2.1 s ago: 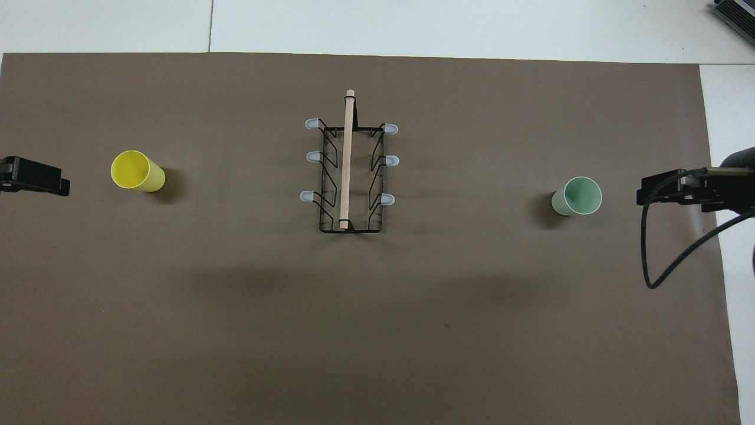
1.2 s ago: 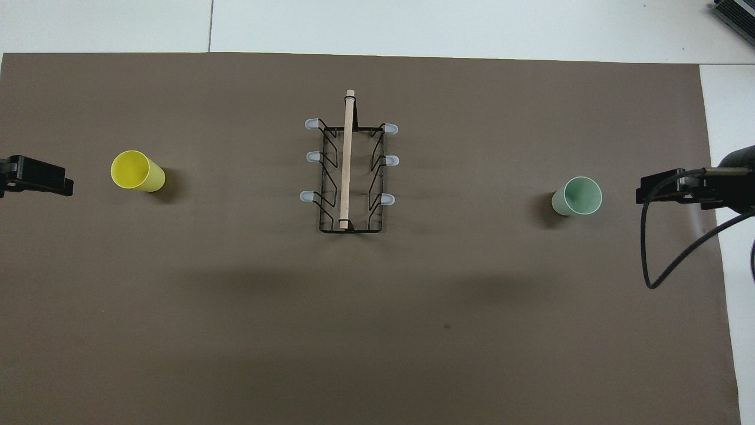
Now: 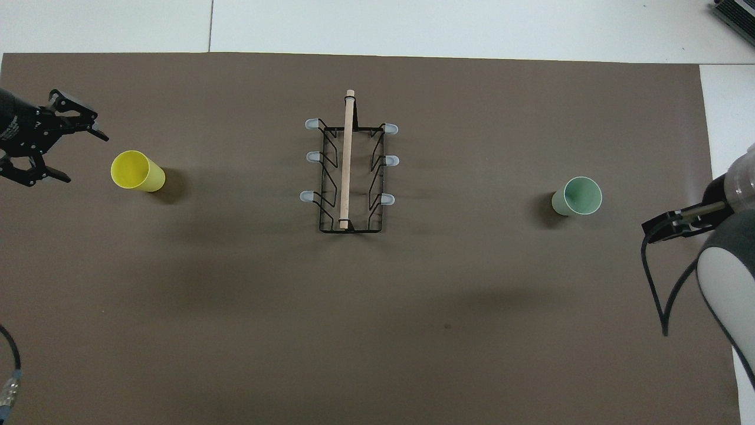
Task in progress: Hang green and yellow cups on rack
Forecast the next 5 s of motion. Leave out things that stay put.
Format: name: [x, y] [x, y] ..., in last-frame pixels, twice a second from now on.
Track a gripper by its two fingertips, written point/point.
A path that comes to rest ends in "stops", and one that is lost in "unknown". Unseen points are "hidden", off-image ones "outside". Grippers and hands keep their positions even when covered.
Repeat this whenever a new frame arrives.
yellow cup: [138, 171] [138, 171] [138, 171] [138, 171] [138, 171] [138, 171] [139, 173] [136, 167] [121, 145] [118, 137] [142, 140]
robot's left gripper: [101, 139]/[65, 177] [103, 133]/[80, 171] [110, 125]/[102, 164] [112, 139]/[110, 178] [118, 154]/[122, 191] [131, 165]/[144, 201] [138, 167]/[159, 200] [147, 161]/[164, 183] [123, 132]/[143, 156] [121, 118]/[138, 149] [138, 117]/[146, 153]
robot's right gripper: [720, 220]/[655, 234] [729, 203]/[681, 246] [660, 192]/[635, 240] [611, 182]/[597, 228] [574, 178]/[569, 222] [562, 180]/[558, 223] [553, 180]/[553, 221] [558, 179]/[560, 220] [559, 180]/[562, 221] [564, 178]/[571, 217] [570, 176]/[579, 214]

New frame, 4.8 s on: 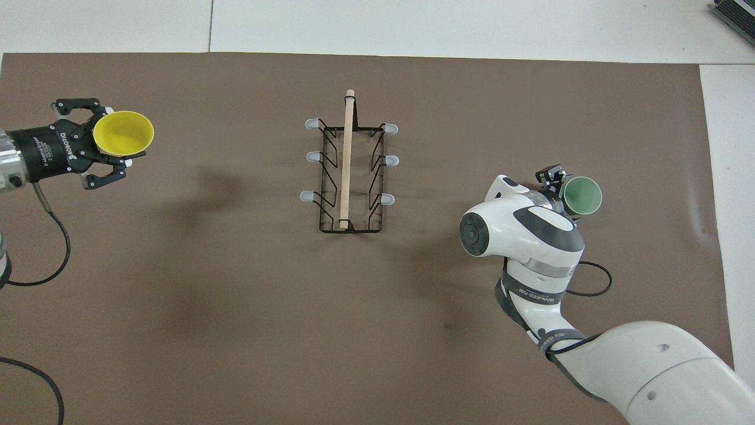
yellow cup: [123, 133] [162, 148] [200, 155] [228, 161] [252, 173] [266, 184] [270, 187] [276, 187] [289, 189] [294, 192] hidden
green cup: [579, 196] [586, 197] [587, 197] [601, 187] [569, 171] [528, 161] [517, 154] [524, 146] [539, 140] [564, 146] [509, 148]
robot's left gripper: [128, 115]/[140, 150] [158, 123]/[158, 159] [207, 133]/[197, 167] [242, 141]/[224, 171] [265, 157]/[241, 183] [282, 169]/[257, 194] [280, 168]/[255, 192] [286, 166]/[261, 190] [300, 171]/[275, 194] [314, 173]/[281, 203] [324, 162]/[285, 196]
robot's right gripper: [568, 176]/[576, 215] [575, 180]/[581, 209] [576, 180]/[583, 209] [596, 171]/[594, 202] [572, 150]/[556, 182] [533, 147]/[513, 178] [520, 138]/[502, 171] [498, 132]/[482, 165] [525, 126]/[515, 162] [574, 123]/[566, 160] [521, 120]/[506, 152]

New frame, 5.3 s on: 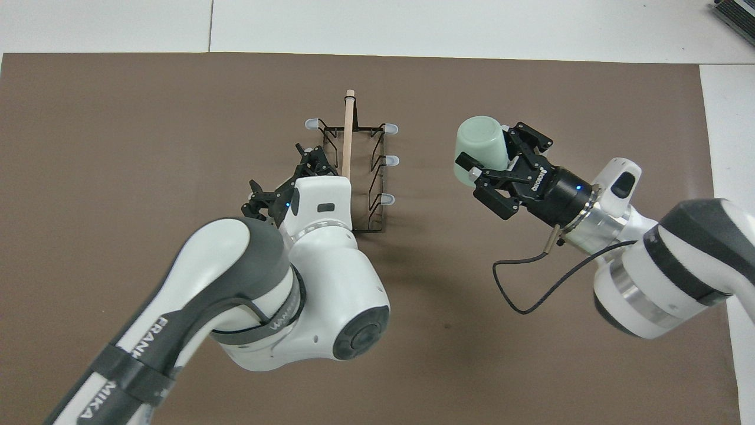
green cup: [481, 149] [434, 163] [388, 185] [383, 193] [375, 201] stops
robot's left gripper: [295, 146]/[253, 180] [234, 119]/[188, 146] [169, 114]/[116, 133] [113, 124]/[57, 138] [45, 148]/outside [29, 179]/outside [33, 183]/outside [35, 184]/outside [52, 190]/outside [55, 195]/outside [56, 195]/outside
robot's right gripper: [470, 128]/[451, 157] [427, 146]/[405, 172] [387, 168]/[365, 194] [383, 175]/[362, 200] [373, 184]/[353, 208] [374, 185]/[354, 209] [383, 185]/[353, 215] [387, 185]/[352, 214] [410, 153]/[374, 188] [442, 126]/[412, 168] [490, 120]/[473, 168]

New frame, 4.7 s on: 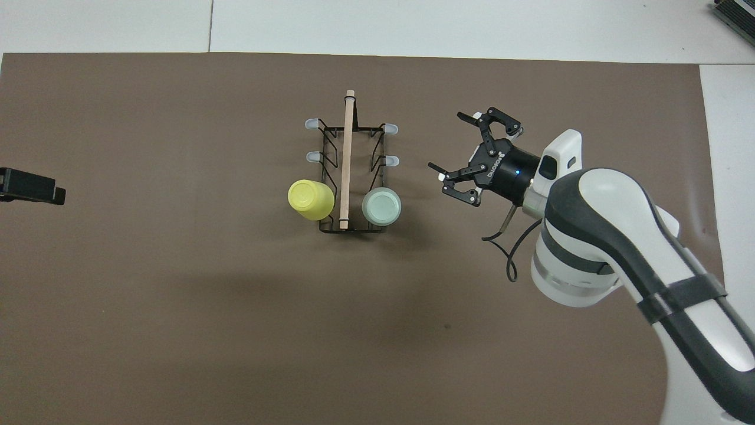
robot's right gripper: [456, 119]/[429, 164] [503, 128]/[488, 176] [522, 151]/[511, 198] [569, 174]/[553, 217] [608, 190]/[575, 221] [653, 214]/[607, 227] [655, 220]/[608, 227] [665, 216]/[615, 220] [671, 216]/[621, 219] [677, 215]/[626, 218] [680, 218]/[627, 219]

